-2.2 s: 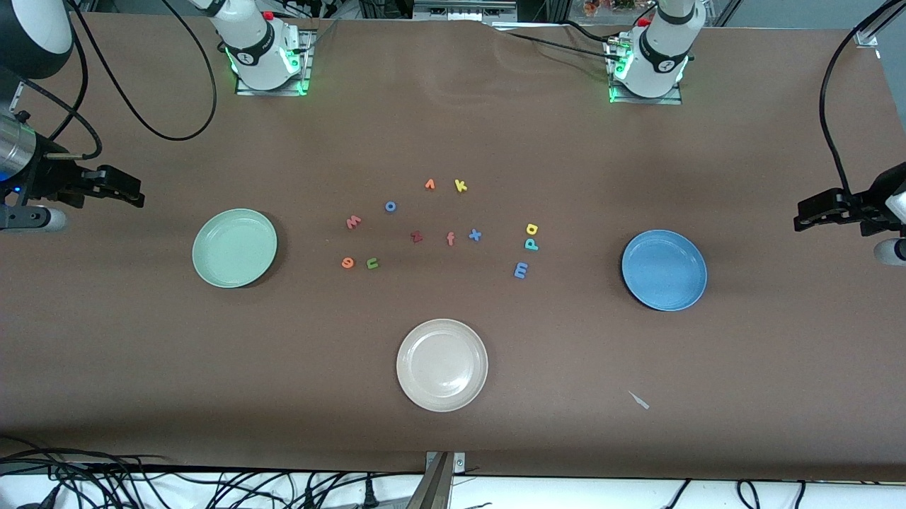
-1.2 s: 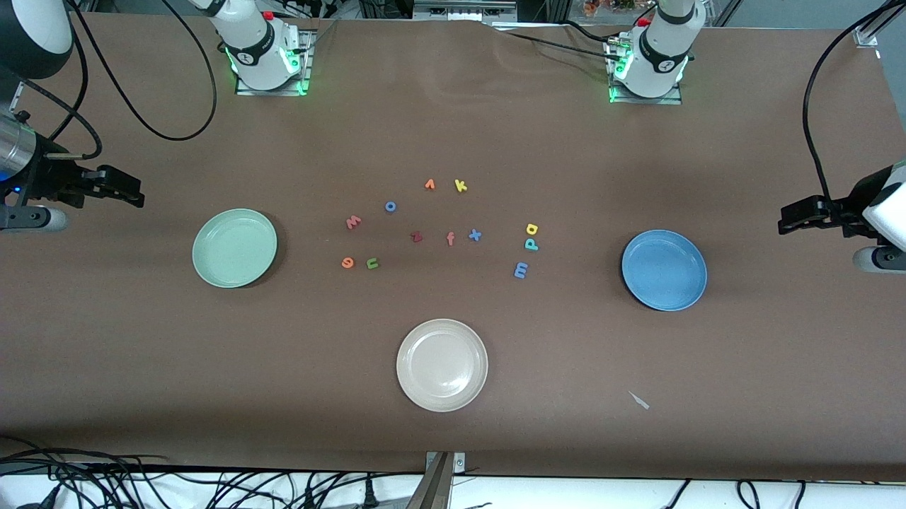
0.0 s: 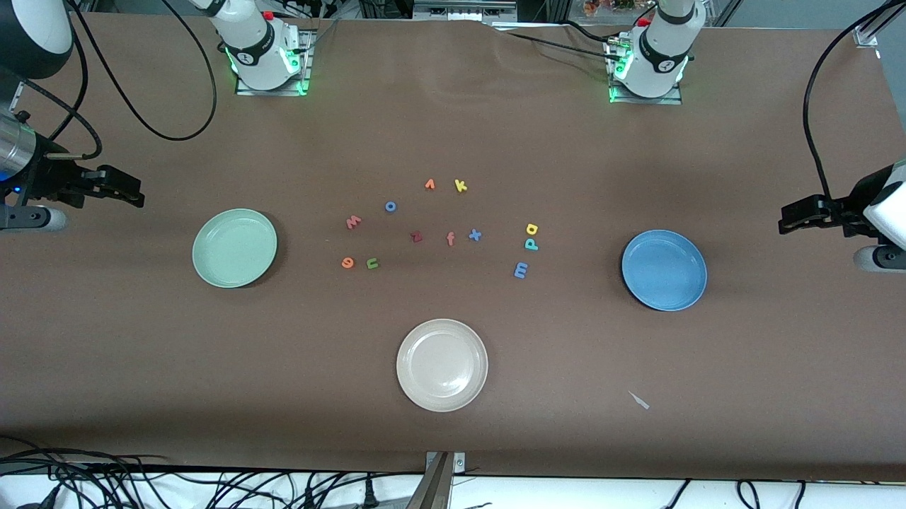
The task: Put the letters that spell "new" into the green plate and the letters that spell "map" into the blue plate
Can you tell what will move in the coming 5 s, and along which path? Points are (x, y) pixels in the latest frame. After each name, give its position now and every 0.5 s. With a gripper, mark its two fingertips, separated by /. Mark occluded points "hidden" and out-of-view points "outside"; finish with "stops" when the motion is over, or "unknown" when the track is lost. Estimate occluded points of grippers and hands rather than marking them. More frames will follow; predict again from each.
robot's left gripper: (781, 228)/(841, 231) (781, 228)/(841, 231) (780, 228)/(840, 231) (780, 228)/(840, 231) (780, 228)/(839, 231) (761, 226)/(820, 231) (670, 217)/(722, 221) (595, 228)/(639, 226) (539, 234)/(576, 228) (523, 236)/(550, 230) (519, 231)/(542, 226)
robot's right gripper: (86, 203)/(141, 202) (86, 203)/(141, 202) (86, 203)/(141, 202) (86, 203)/(140, 202) (86, 203)/(140, 202) (86, 203)/(141, 203) (108, 209)/(161, 207) (182, 236)/(231, 231) (245, 253)/(290, 252) (292, 259)/(332, 261) (320, 256)/(357, 260)

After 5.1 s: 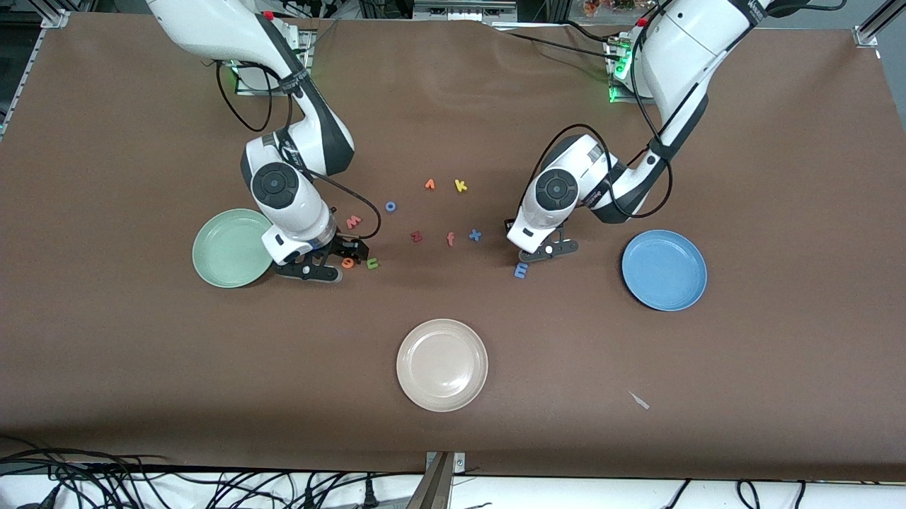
robot's left gripper: (519, 231)/(542, 226) (522, 231)/(542, 227) (523, 231)/(538, 228) (525, 232)/(536, 229) (566, 237)/(578, 234) (651, 250)/(665, 247) (685, 268)/(698, 265) (673, 276)/(696, 273) (609, 256)/(650, 249) (531, 244)/(566, 235) (515, 252)/(545, 243)
robot's right gripper: (321, 256)/(358, 261) (321, 254)/(357, 259) (323, 255)/(358, 260) (326, 256)/(357, 261) (329, 258)/(357, 262) (331, 260)/(357, 264) (334, 262)/(356, 265) (338, 264)/(353, 266) (340, 264)/(351, 266) (328, 266)/(340, 268) (269, 254)/(281, 254)

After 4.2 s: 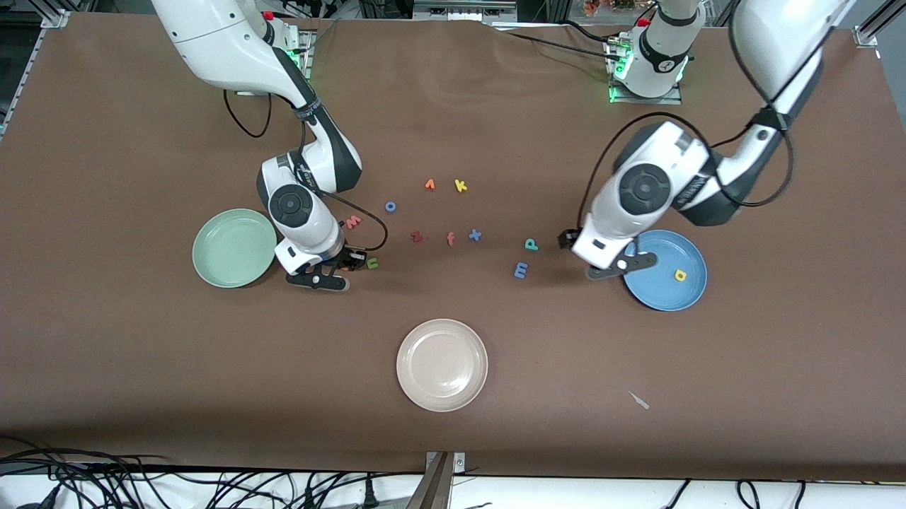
teal letter p: (531, 245) hidden hidden hidden hidden hidden hidden hidden hidden hidden (667, 264)
robot's left gripper: (570, 245)/(609, 236) (524, 251)/(557, 241) (516, 253)/(542, 244) (519, 253)/(540, 246) (526, 252)/(531, 250) (529, 254)/(533, 253) (572, 259)/(577, 257) (663, 259)/(667, 258) (670, 271)/(674, 270) (651, 276)/(681, 271) (570, 257)/(609, 247)
robot's right gripper: (340, 266)/(352, 268) (302, 263)/(315, 263) (252, 247)/(264, 246) (237, 246)/(263, 243) (271, 249)/(309, 250) (324, 256)/(360, 257) (349, 257)/(386, 255) (352, 258)/(388, 254) (357, 263)/(388, 259) (361, 263)/(384, 260) (365, 263)/(380, 261)

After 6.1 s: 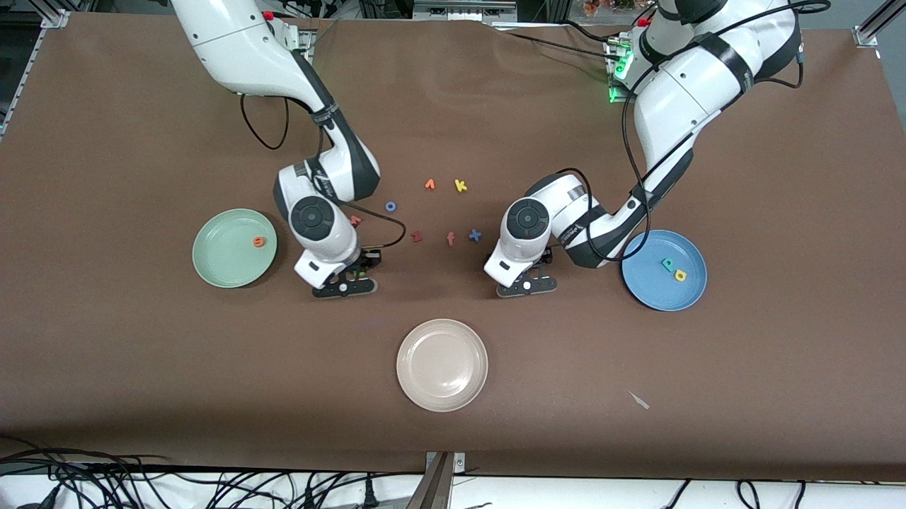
robot's left gripper: (501, 269)/(535, 264) (502, 270)/(530, 267) (510, 272)/(523, 270) (527, 268)/(538, 266) (603, 266)/(616, 264) (652, 269)/(664, 268) (650, 277)/(680, 274) (702, 257)/(752, 250) (754, 223)/(815, 213) (761, 198)/(822, 194) (778, 210)/(838, 207)
robot's right gripper: (355, 270)/(365, 269) (301, 268)/(312, 266) (248, 253)/(259, 251) (220, 252)/(247, 249) (238, 240)/(276, 245) (301, 222)/(330, 243) (335, 215)/(354, 245) (348, 214)/(364, 244) (341, 211)/(356, 240) stops

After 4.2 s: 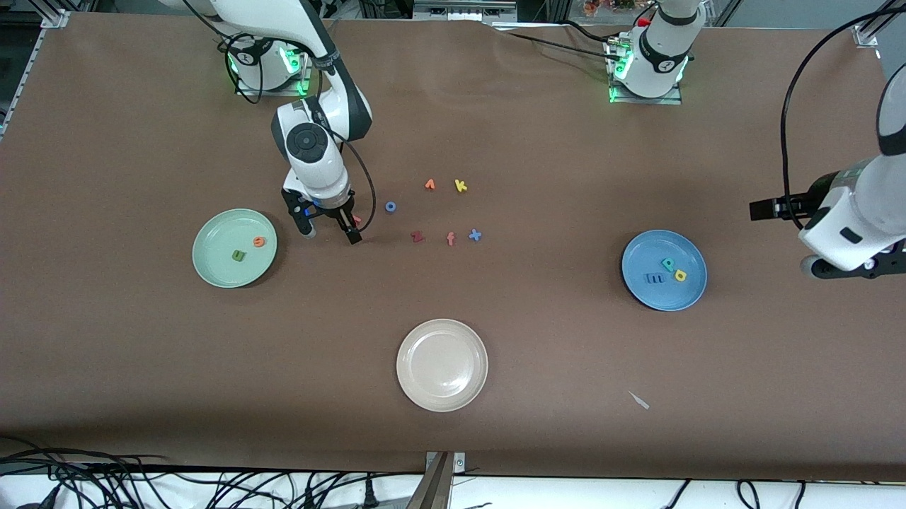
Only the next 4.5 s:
red letter w: (353, 222) (353, 222) (353, 222) (352, 223) (352, 225) (332, 228) (286, 234) (251, 239) stops
robot's left gripper: (758, 212)/(820, 205) (774, 198)/(834, 195) (767, 218)/(825, 216) (764, 235)/(820, 236) stops
robot's right gripper: (341, 212)/(355, 239) (343, 215)/(355, 238) (348, 213)/(360, 235) (354, 218)/(363, 233) (359, 221)/(364, 230) (344, 220)/(350, 228) (290, 224)/(299, 231) (241, 230)/(252, 236) (225, 221)/(261, 237) (235, 209)/(277, 223)

